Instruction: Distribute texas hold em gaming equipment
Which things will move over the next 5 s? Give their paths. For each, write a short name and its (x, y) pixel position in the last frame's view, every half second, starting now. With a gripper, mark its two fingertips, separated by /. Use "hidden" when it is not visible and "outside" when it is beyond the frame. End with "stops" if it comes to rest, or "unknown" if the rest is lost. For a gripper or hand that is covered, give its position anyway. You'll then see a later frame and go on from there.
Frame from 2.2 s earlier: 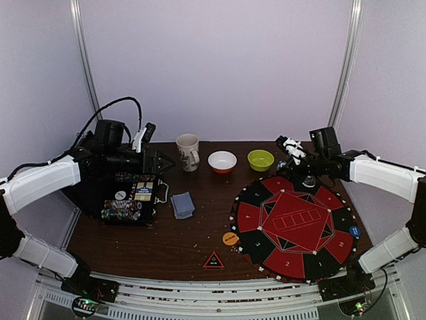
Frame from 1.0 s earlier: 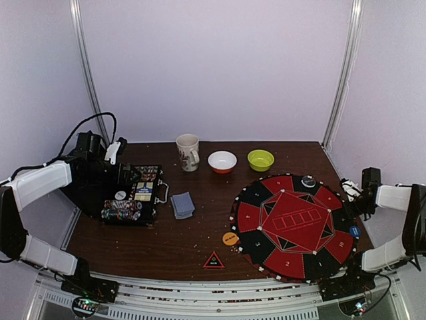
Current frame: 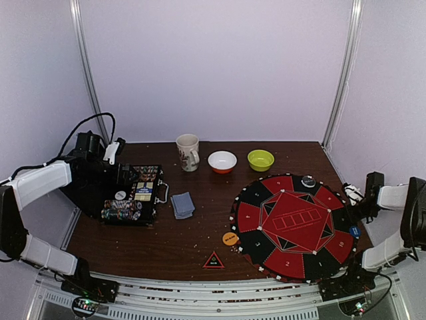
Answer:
left gripper: (139, 175)/(136, 171) (139, 175)/(136, 171) (137, 175)/(134, 171) (140, 190)/(138, 184) (133, 204)/(132, 199) (135, 204)/(130, 201) (136, 206)/(130, 203) (137, 208)/(131, 205) stops
right gripper: (348, 219)/(347, 211) (344, 222)/(343, 209) (314, 180)/(310, 171) (301, 168)/(291, 155) (304, 171)/(293, 155) (304, 171)/(293, 155) (302, 172)/(291, 157) (301, 173)/(288, 158) (300, 174)/(287, 159) (298, 176)/(286, 162) (298, 177)/(285, 164)

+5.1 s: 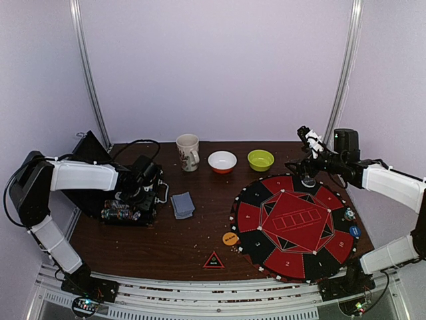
left gripper: (139, 211)/(132, 208) (138, 211)/(132, 208) (138, 211)/(132, 208) (138, 211)/(132, 208) (139, 212)/(132, 208) (139, 211)/(132, 208) (137, 210)/(130, 207) (149, 200)/(144, 196) (176, 181)/(174, 173) (184, 175)/(184, 168) (182, 175)/(182, 167)
right gripper: (298, 177)/(285, 164) (297, 177)/(284, 164) (296, 178)/(284, 165) (296, 179)/(284, 167) (296, 179)/(283, 167) (296, 179)/(283, 167) (296, 179)/(283, 167) (269, 181)/(262, 168) (213, 185)/(216, 170) (186, 193)/(185, 167) (182, 189)/(181, 166)

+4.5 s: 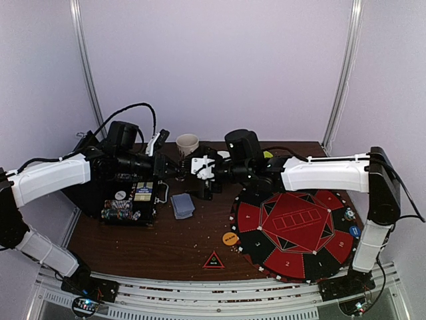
dark and white poker chip stack: (180, 171) (178, 171) (176, 171) (175, 171) (175, 171) (172, 169) (172, 169) (172, 170) (173, 168) (177, 166) hidden
left gripper: (184, 175)/(184, 168) (182, 175)/(182, 167) (180, 175)/(180, 167) (178, 175)/(178, 167) (178, 175)/(178, 167) (177, 175)/(177, 165) (177, 175)/(177, 165) (178, 176)/(178, 165) (181, 178)/(179, 163) (183, 178)/(180, 164) (176, 176)/(171, 170)
right gripper: (186, 193)/(185, 167) (182, 189)/(181, 166) (179, 186)/(177, 165) (176, 182)/(175, 164) (173, 179)/(174, 165) (170, 175)/(170, 165) (169, 174)/(170, 164) (169, 175)/(170, 165) (170, 174)/(171, 164) (179, 174)/(180, 165) (222, 207)/(223, 199)

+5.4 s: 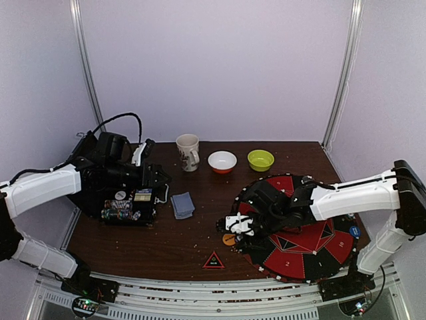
left gripper: (172, 180)/(167, 173) (166, 183)/(163, 176) (165, 184)/(161, 177) (164, 184)/(161, 177) (162, 183)/(158, 176) (160, 183)/(156, 176) (158, 183)/(154, 177) (155, 183)/(152, 177) (153, 183)/(150, 177) (152, 185)/(149, 178) (152, 190)/(150, 184)
right gripper: (233, 249)/(234, 240) (227, 258)/(228, 248) (225, 261)/(226, 249) (224, 261)/(225, 248) (224, 261)/(225, 248) (226, 264)/(223, 247) (220, 254)/(214, 235) (205, 231)/(200, 214) (190, 208)/(186, 193) (176, 213)/(172, 197) (173, 216)/(167, 199)

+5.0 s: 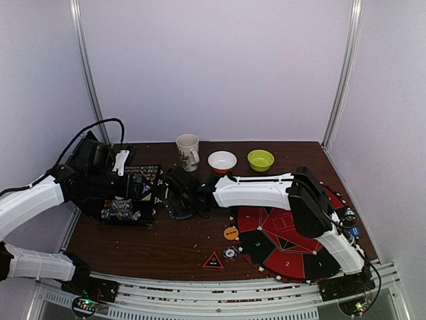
deck of blue-backed cards: (182, 205) (182, 205) (182, 205) (182, 205) (182, 205) (182, 205) (182, 205) (181, 206) (178, 209) (190, 212) (204, 197)
blue-backed playing card: (182, 203) (182, 203) (182, 203) (182, 203) (182, 203) (182, 203) (182, 203) (181, 205) (178, 208) (190, 211) (204, 195)
left gripper: (152, 191)/(150, 184) (158, 196)/(156, 188) (181, 199)/(180, 188) (206, 196)/(205, 184) (205, 202)/(171, 200) (203, 210)/(166, 208) (202, 211)/(165, 210) (196, 211)/(166, 211) (190, 214)/(165, 213) (190, 225)/(184, 211) (203, 211)/(200, 192)
right gripper: (172, 216)/(166, 199) (170, 215)/(163, 196) (209, 194)/(202, 177) (234, 188)/(227, 171) (240, 187)/(233, 170) (240, 186)/(232, 169) (240, 184)/(232, 168) (241, 183)/(233, 167) (243, 180)/(235, 163) (250, 168)/(236, 156) (247, 167)/(232, 158)

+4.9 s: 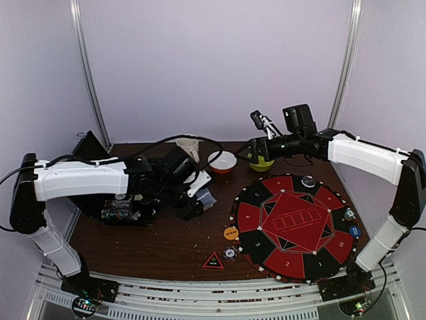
deck of blue-backed cards: (203, 199) (206, 190) (205, 189) (204, 190) (203, 190) (201, 191) (202, 190) (200, 188) (197, 186) stops
blue-backed playing card: (203, 197) (206, 188) (206, 187) (208, 188) (211, 188) (220, 184) (254, 158) (297, 159) (328, 173) (334, 179) (334, 179)
left gripper: (202, 213)/(198, 195) (204, 203)/(206, 183) (202, 203)/(206, 182) (200, 204)/(204, 183) (198, 205)/(203, 184) (197, 205)/(202, 185) (198, 204)/(203, 184) (196, 201)/(200, 181) (193, 198)/(197, 180) stops
right gripper: (252, 162)/(235, 153) (230, 185)/(220, 176) (213, 191)/(207, 183) (211, 191)/(208, 185) (213, 191)/(212, 187) (224, 183)/(223, 180) (261, 159)/(260, 156) (303, 160)/(302, 157) (333, 174)/(333, 172) (339, 181)/(338, 178) (339, 181)/(339, 178)

